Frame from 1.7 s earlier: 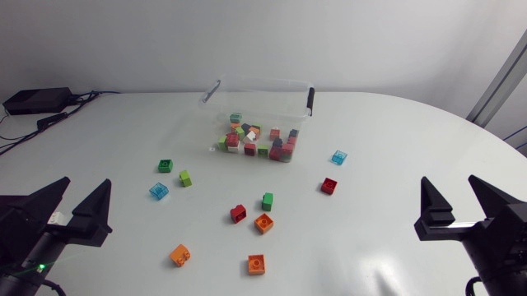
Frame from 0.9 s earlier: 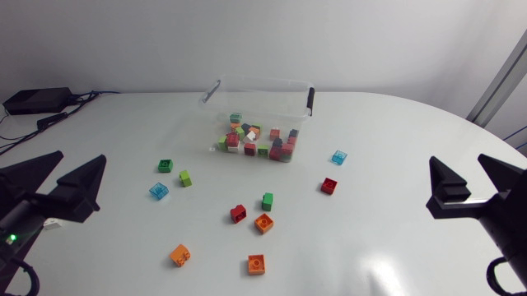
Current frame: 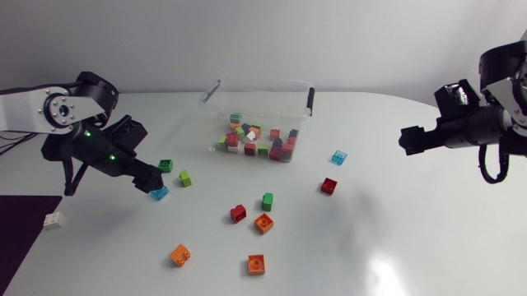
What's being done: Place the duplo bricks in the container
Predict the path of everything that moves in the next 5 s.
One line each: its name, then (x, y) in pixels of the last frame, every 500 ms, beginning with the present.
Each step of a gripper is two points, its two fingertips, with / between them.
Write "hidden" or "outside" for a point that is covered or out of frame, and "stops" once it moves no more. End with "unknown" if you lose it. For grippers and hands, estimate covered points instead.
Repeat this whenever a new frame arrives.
translucent blue brick: (159, 191) (159, 192) (159, 193) (161, 188) (173, 152) (201, 92) (227, 85) (241, 134) stops
translucent blue brick: (339, 157) (339, 157) (339, 157) (339, 156) (335, 140) (316, 88) (292, 86) (286, 132) stops
robot's left gripper: (138, 178)/(164, 192) (146, 188)/(165, 200) (155, 196)/(166, 202) (155, 201)/(162, 207) (166, 162)/(173, 167) (198, 91)/(206, 95) (219, 83)/(231, 88) (170, 72)/(192, 86) (164, 147)/(174, 175) (180, 165)/(186, 190) (185, 175)/(189, 193)
robot's right gripper: (393, 148)/(429, 140) (368, 154)/(393, 141) (340, 162)/(357, 147) (332, 169)/(342, 158) (341, 148)/(347, 143) (315, 97)/(322, 91) (285, 90)/(296, 82) (298, 98)/(319, 81) (325, 168)/(342, 144) (323, 193)/(337, 168) (325, 199)/(338, 178)

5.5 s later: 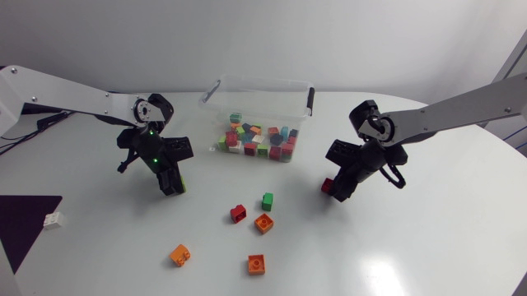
lime green brick: (180, 184) (200, 138) (219, 91) (228, 105) (230, 127) stops
red square brick: (329, 186) (313, 139) (297, 92) (281, 114) (273, 143) (273, 146) (273, 146) (273, 146) hidden (273, 146) (272, 145)
orange brick: (180, 255) (180, 255) (180, 255) (180, 255) (180, 255) (180, 255) (180, 255) (181, 252) (178, 243) (197, 169) (217, 125)
narrow green brick: (268, 201) (268, 201) (268, 201) (268, 201) (268, 201) (268, 201) (268, 201) (268, 201) (274, 175) (277, 138) (279, 119)
robot's left gripper: (180, 186)/(182, 194) (194, 126)/(197, 135) (218, 81)/(225, 87) (227, 71)/(237, 77) (181, 70)/(202, 91) (175, 194)/(172, 234) (181, 237)/(166, 279) (188, 243)/(178, 271) (182, 245)/(176, 261) (199, 161)/(198, 178) (231, 84)/(238, 95)
robot's right gripper: (329, 198)/(333, 190) (320, 148)/(325, 139) (296, 88)/(304, 82) (277, 93)/(292, 84) (287, 106)/(308, 84) (284, 193)/(297, 162) (273, 219)/(283, 190) (263, 212)/(271, 191) (268, 205)/(271, 195) (275, 146)/(281, 135) (278, 96)/(286, 89)

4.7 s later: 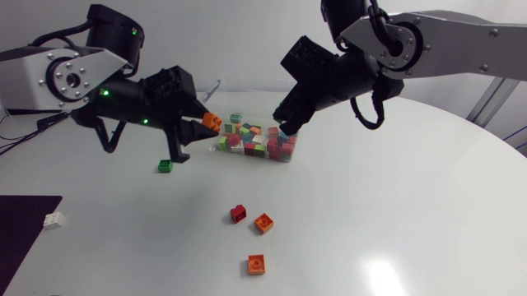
orange brick: (212, 123) (221, 127) (230, 131) (239, 136) stops
narrow green brick: (279, 113) (279, 123) (279, 133) (279, 143) hidden hidden hidden hidden hidden (279, 143) (279, 143)
green square brick: (166, 166) (166, 166) (166, 166) (166, 166) (166, 166) (167, 167) (168, 168) hidden hidden (230, 111) (240, 126)
orange brick: (263, 223) (263, 223) (263, 223) (263, 223) (263, 223) hidden (265, 218) (268, 192) (272, 153) (276, 103) (277, 95)
robot's left gripper: (215, 123)/(218, 138) (235, 73)/(242, 82) (213, 67)/(233, 84) (143, 84)/(169, 102) (155, 153)/(179, 164) (161, 167)/(183, 173) (168, 168)/(178, 170) (175, 127)/(185, 130) (212, 65)/(223, 69) (200, 69)/(226, 78) (118, 91)/(151, 107)
robot's right gripper: (274, 120)/(281, 111) (276, 92)/(285, 86) (275, 106)/(296, 91) (266, 125)/(292, 98) (255, 200)/(276, 171) (258, 228)/(278, 205) (254, 242)/(272, 219) (267, 234)/(274, 225) (272, 166)/(281, 158) (274, 100)/(284, 94) (273, 94)/(282, 89)

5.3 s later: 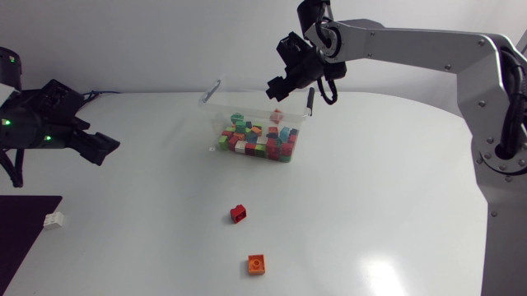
orange brick: (277, 116) (266, 128) (265, 128) hidden hidden hidden hidden (265, 128) stops
white brick: (54, 220) (54, 220) (54, 220) (54, 220) (68, 204) (88, 182) (130, 133) (185, 94) (222, 85) (238, 110) (243, 127)
narrow red brick: (238, 214) (238, 214) (238, 214) (238, 214) hidden hidden hidden hidden hidden (283, 134) (283, 134)
robot's left gripper: (92, 130)/(122, 150) (49, 176)/(85, 181) (43, 215)/(78, 208) (48, 227)/(78, 219) (69, 218)/(81, 216) (85, 188)/(96, 189) (124, 141)/(134, 145) (187, 102)/(196, 106) (222, 80)/(231, 84) (220, 79)/(242, 91) (206, 123)/(221, 151)
robot's right gripper: (270, 99)/(287, 88) (273, 93)/(297, 79) (265, 107)/(293, 94) (254, 154)/(279, 136) (245, 200)/(265, 175) (228, 226)/(247, 203) (238, 222)/(246, 213) (257, 155)/(268, 148) (269, 93)/(281, 88) (271, 96)/(294, 87) (313, 80)/(346, 67)

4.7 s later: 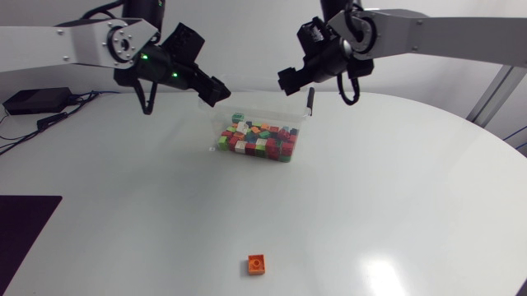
orange brick: (256, 264) (256, 264) (256, 264) (256, 264) (256, 205) (255, 146) (256, 92) (256, 84) (254, 95) (251, 112) (249, 121)
robot's left gripper: (210, 83)/(232, 99) (223, 175)/(229, 209) (242, 239)/(240, 279) (252, 254)/(251, 288) (254, 257)/(254, 271) (256, 179)/(259, 191) (254, 95)/(261, 103) (255, 83)/(262, 89) (251, 77)/(260, 82) (244, 73)/(266, 86) (169, 17)/(201, 31)
robot's right gripper: (281, 91)/(308, 79) (329, 86)/(364, 72) (355, 102)/(393, 88) (367, 107)/(408, 92) (399, 112)/(446, 97) (411, 142)/(460, 130) (413, 160)/(465, 147) (421, 167)/(477, 156) (431, 183)/(488, 176) (423, 185)/(478, 176) (419, 184)/(473, 176)

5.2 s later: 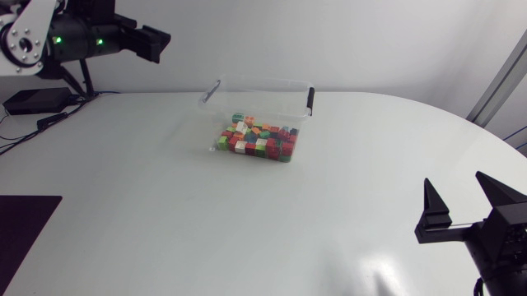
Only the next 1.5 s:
robot's left gripper: (140, 28)/(175, 43) (101, 86)/(141, 103) (94, 136)/(135, 153) (86, 162)/(128, 176)

